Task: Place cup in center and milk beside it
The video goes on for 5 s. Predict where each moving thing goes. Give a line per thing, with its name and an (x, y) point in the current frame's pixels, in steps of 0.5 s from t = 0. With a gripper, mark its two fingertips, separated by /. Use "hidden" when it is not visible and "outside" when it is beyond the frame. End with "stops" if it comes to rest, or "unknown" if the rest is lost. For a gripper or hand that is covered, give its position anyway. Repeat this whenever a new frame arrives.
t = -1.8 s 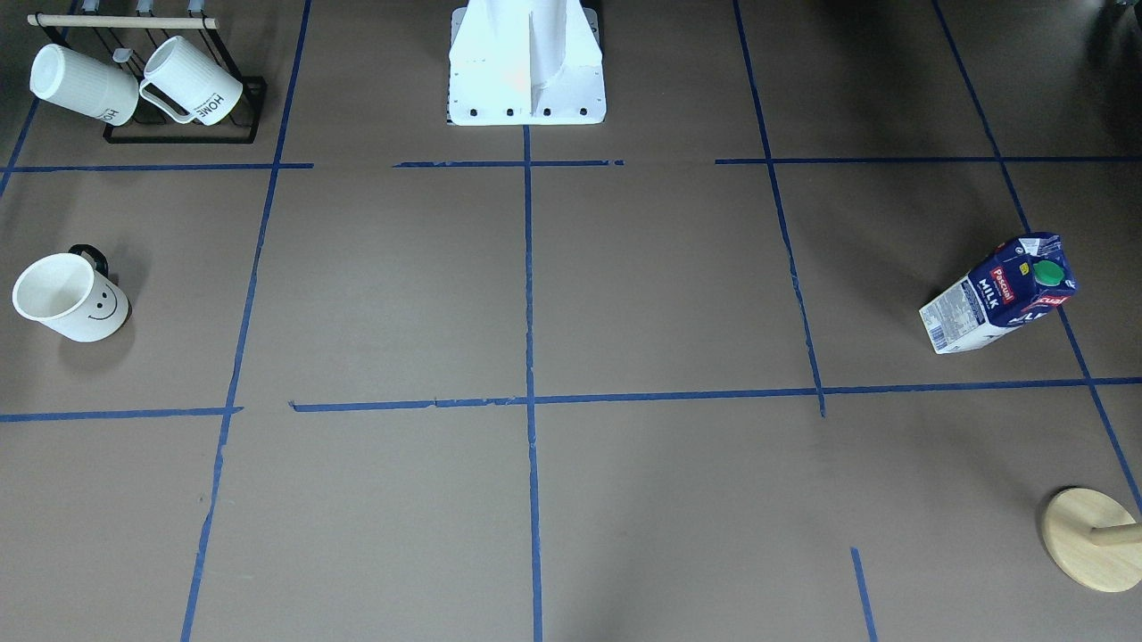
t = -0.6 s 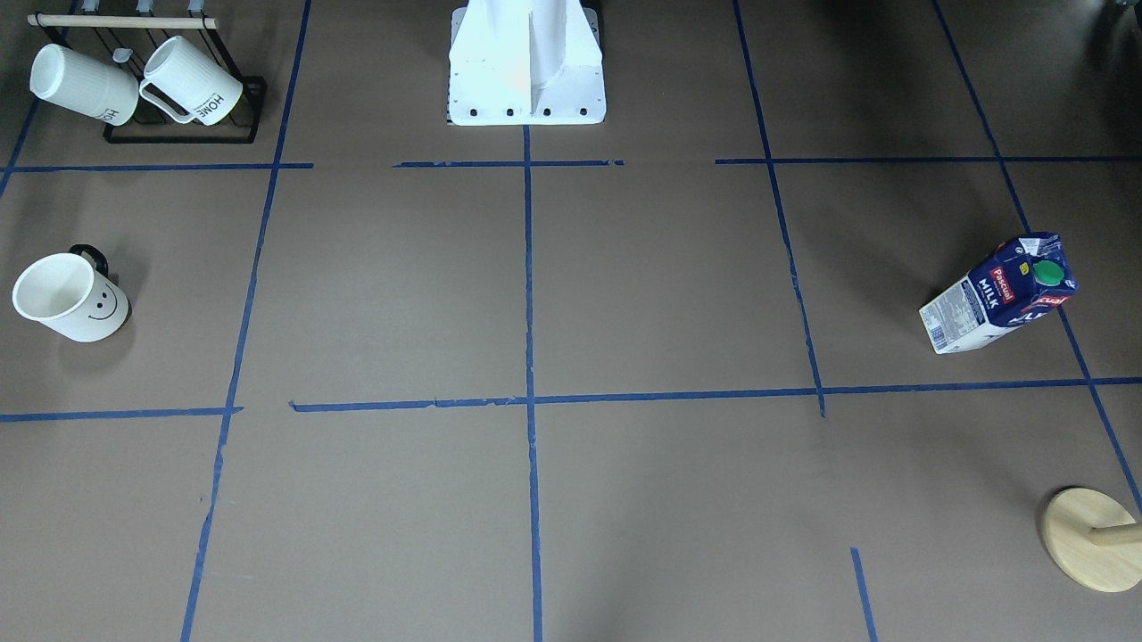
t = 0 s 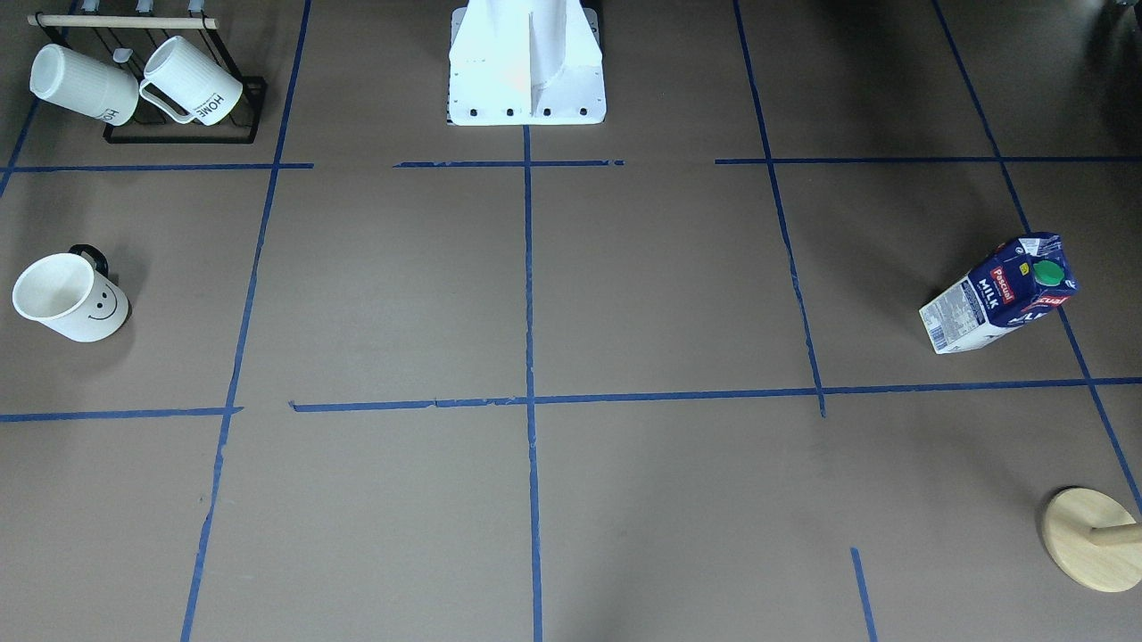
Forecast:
white mug with black handle: (71, 296) (71, 296) (71, 296) (71, 296) (71, 296) (71, 296) (79, 298) (161, 301) (259, 304) (374, 309) (490, 314)
robot's right gripper: outside outside (11, 268)/outside (34, 282)/outside (59, 291)/outside (66, 296)/(9, 295) (49, 298)/(43, 298) (73, 292)/(68, 291) (251, 300)/(246, 299) (420, 302)/(416, 300) (464, 298)/(460, 296)

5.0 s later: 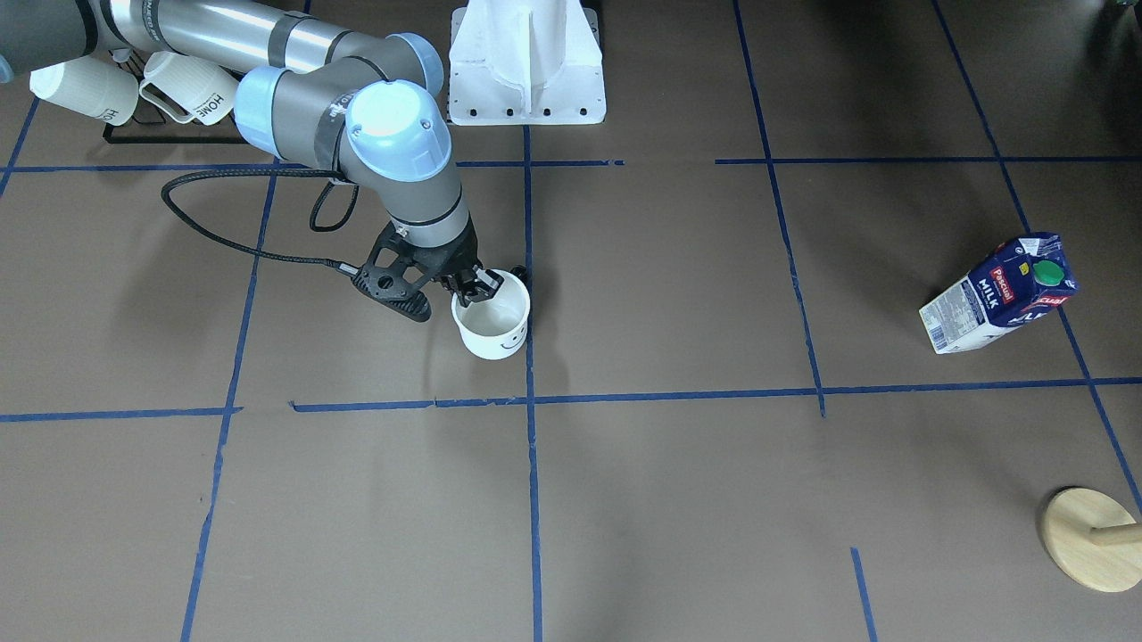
robot's left gripper: outside outside outside outside outside outside (1123, 213)/(1058, 219) (1077, 233)/(1014, 241) (1070, 252)/(1006, 261) (1067, 261)/(1004, 272) (1052, 265)/(993, 274)
robot's right gripper: (465, 298)/(461, 296) (475, 292)/(471, 290) (481, 290)/(475, 287) (498, 298)/(461, 284) (492, 299)/(434, 277) (467, 300)/(409, 276) (424, 287)/(361, 267) (389, 286)/(323, 267) (357, 283)/(289, 265) (339, 281)/(270, 263) (326, 281)/(258, 263)

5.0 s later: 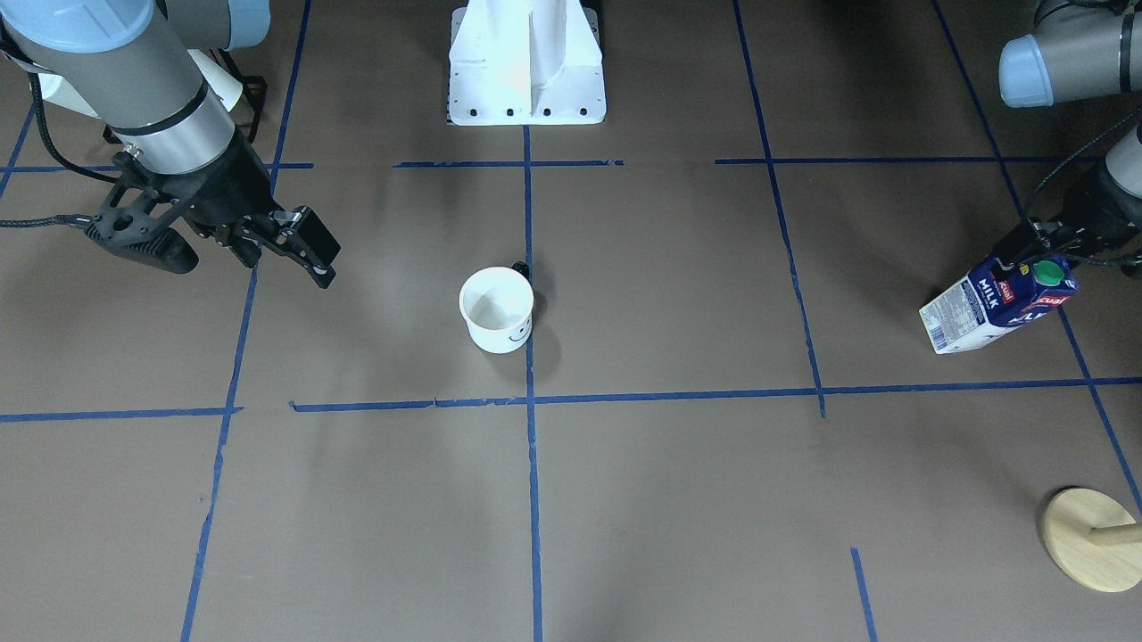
blue and white milk carton: (997, 294) (997, 293) (942, 284) (850, 270) (760, 258) (691, 267) (646, 277) (610, 289) (574, 300) stops
robot's left gripper: (1052, 265)/(993, 274) (1031, 270)/(1001, 275) (1028, 255)/(1000, 258) (985, 236)/(953, 241) (785, 226)/(754, 229) (672, 244)/(640, 247) (615, 256)/(583, 258) (584, 277)/(552, 279) (591, 282)/(550, 284) (607, 273)/(533, 278) (631, 239)/(553, 243)
robot's right gripper: (326, 281)/(258, 263) (325, 281)/(257, 263) (319, 281)/(250, 263) (239, 277)/(165, 267) (72, 272)/outside outside outside stops

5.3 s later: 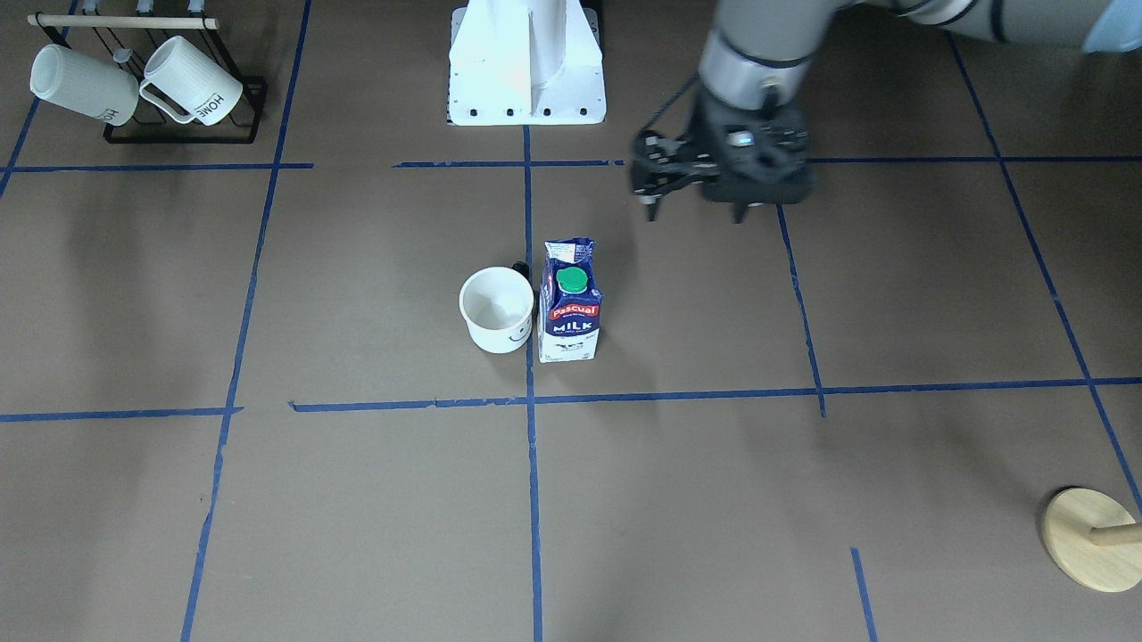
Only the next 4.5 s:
robot's left gripper: (723, 219)/(644, 218) (957, 222)/(878, 212) (1125, 228)/(1051, 217) outside/(1108, 236) outside outside stops

